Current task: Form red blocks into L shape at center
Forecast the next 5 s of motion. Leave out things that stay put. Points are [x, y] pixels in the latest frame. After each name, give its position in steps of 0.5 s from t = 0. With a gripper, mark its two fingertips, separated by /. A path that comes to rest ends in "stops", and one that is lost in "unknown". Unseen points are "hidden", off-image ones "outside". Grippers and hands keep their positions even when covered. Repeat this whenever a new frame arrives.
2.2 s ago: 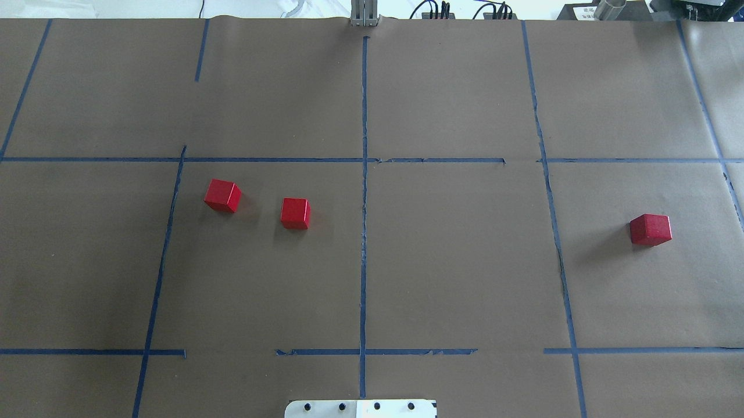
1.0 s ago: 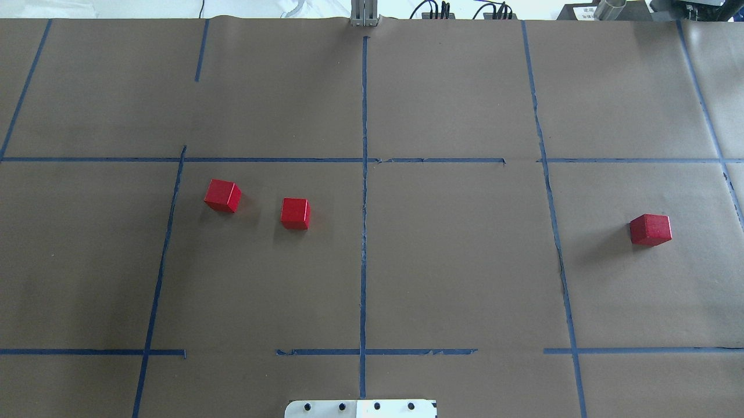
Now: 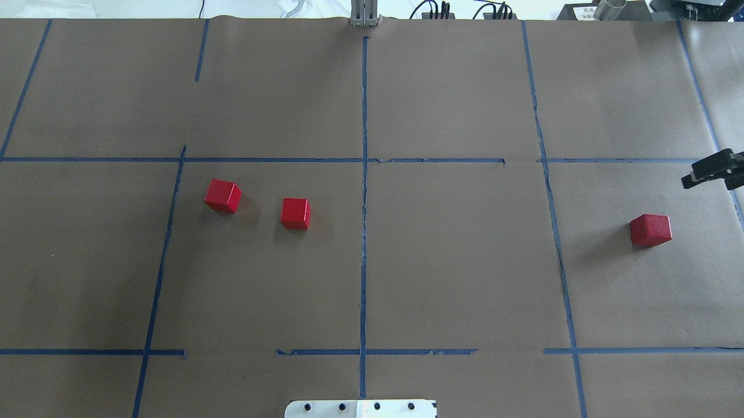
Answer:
red cube: [651, 230] [651, 230] [651, 230] [651, 230] [651, 230] [649, 231] [639, 224] [513, 213] [402, 218] [373, 225] [367, 230]
robot's right gripper: [689, 184]/[730, 185] [642, 190]/[684, 196] [641, 210]/[684, 214] [636, 216]/[678, 219] [631, 225]/[674, 227] [634, 229]/[666, 231] [602, 210]/[626, 211] [483, 200]/[509, 203] [380, 214]/[407, 219] [354, 223]/[379, 227] [352, 231]/[377, 234]

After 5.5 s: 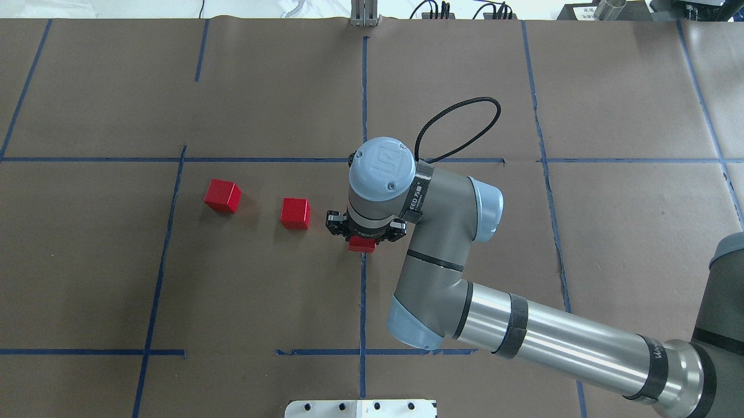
red cube: [295, 214] [295, 214] [295, 214] [295, 214] [295, 214] [295, 214] [295, 214] [295, 214] [295, 214] [295, 214] [320, 204]
robot's left gripper: outside outside outside outside outside/[26, 141] [137, 151]/[180, 152] [231, 189]/[277, 191] [256, 205]/[301, 207] [269, 207]/[312, 209] [279, 210]/[309, 210] [310, 199]/[335, 198]
robot's right gripper: [350, 240]/[375, 242] [350, 240]/[375, 241] [340, 236]/[379, 238] [345, 201]/[390, 207] [414, 169]/[461, 179] [501, 163]/[547, 171] [577, 170]/[622, 173] [629, 178]/[675, 182] stops

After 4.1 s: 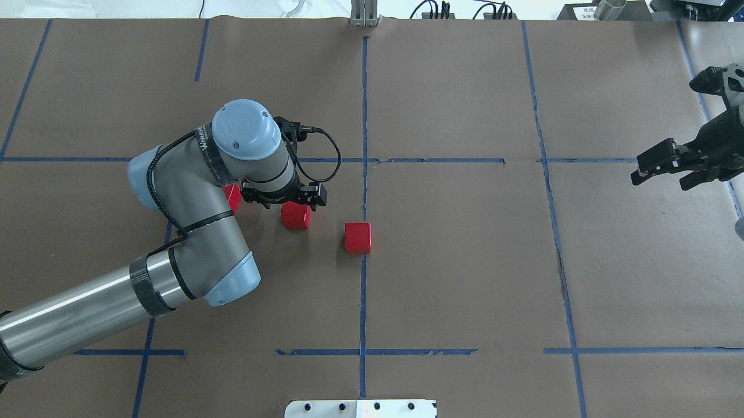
red cube: [295, 214] [296, 214] [330, 200] [347, 195] [353, 207] [356, 214] stops
robot's left gripper: [272, 207]/[313, 209] [285, 209]/[311, 209] [323, 193]/[348, 192] [340, 194]/[365, 194] [344, 205]/[369, 205] [345, 208]/[369, 208] [346, 210]/[370, 210] [345, 212]/[370, 211] [345, 213]/[370, 212] [346, 214]/[370, 214] [341, 213]/[376, 213]

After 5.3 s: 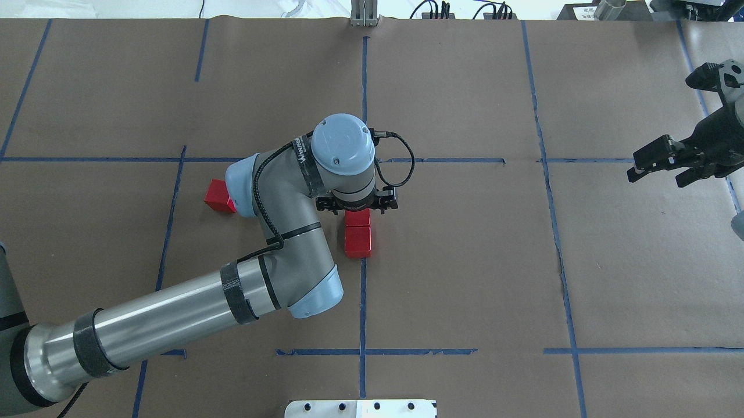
red cube: [222, 195] hidden [222, 195] [222, 195] [222, 195] [222, 196] [221, 182] [246, 185] [281, 198] [306, 207] [318, 210]
robot's left gripper: [339, 209]/[381, 208] [296, 173]/[340, 172] [209, 149]/[251, 157] [190, 172]/[232, 178] [198, 191]/[239, 196] [201, 195]/[240, 201] [211, 188]/[235, 190] [221, 177]/[246, 167] [273, 211]/[288, 188] [303, 222]/[308, 197] [317, 225]/[319, 200]

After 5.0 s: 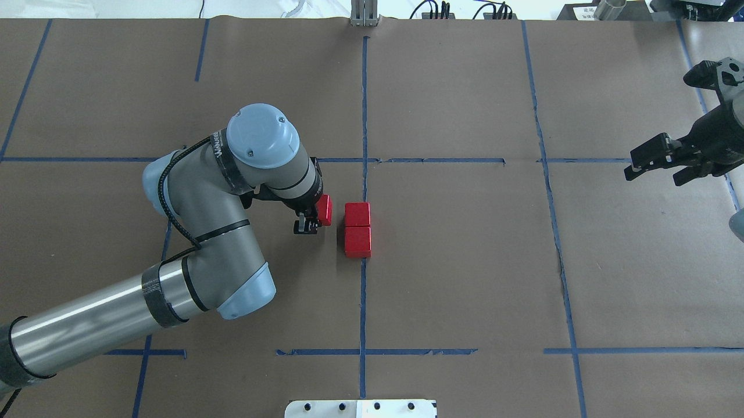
red cube: [317, 210] [323, 215] [329, 217] stops
robot's left gripper: [317, 225]/[319, 200] [322, 231]/[322, 206] [332, 235]/[331, 210] [333, 235]/[332, 211] [333, 233]/[332, 209] [333, 233]/[332, 208] [334, 239]/[333, 198] [332, 234]/[333, 192] [309, 212]/[317, 168] [240, 195]/[267, 156] [168, 184]/[210, 159]
robot's right gripper: [628, 176]/[674, 181] [628, 176]/[674, 181] [629, 176]/[675, 181] [629, 177]/[675, 181] [628, 176]/[674, 181] [628, 176]/[674, 181] [628, 176]/[674, 181] [628, 176]/[674, 181] [630, 176]/[676, 181] [648, 164]/[694, 170] [685, 154]/[732, 158]

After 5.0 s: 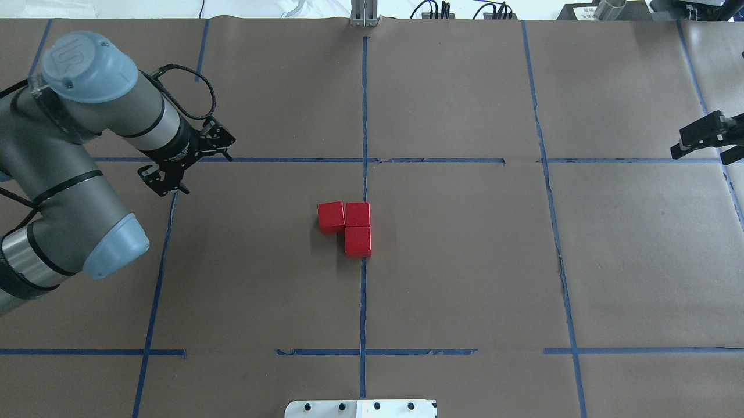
robot's left gripper: [172, 185]/[214, 160] [67, 145]/[118, 137] outside outside outside outside outside outside outside stops
robot's right gripper: [684, 154]/[730, 158] [719, 152]/outside outside outside outside outside outside outside stops

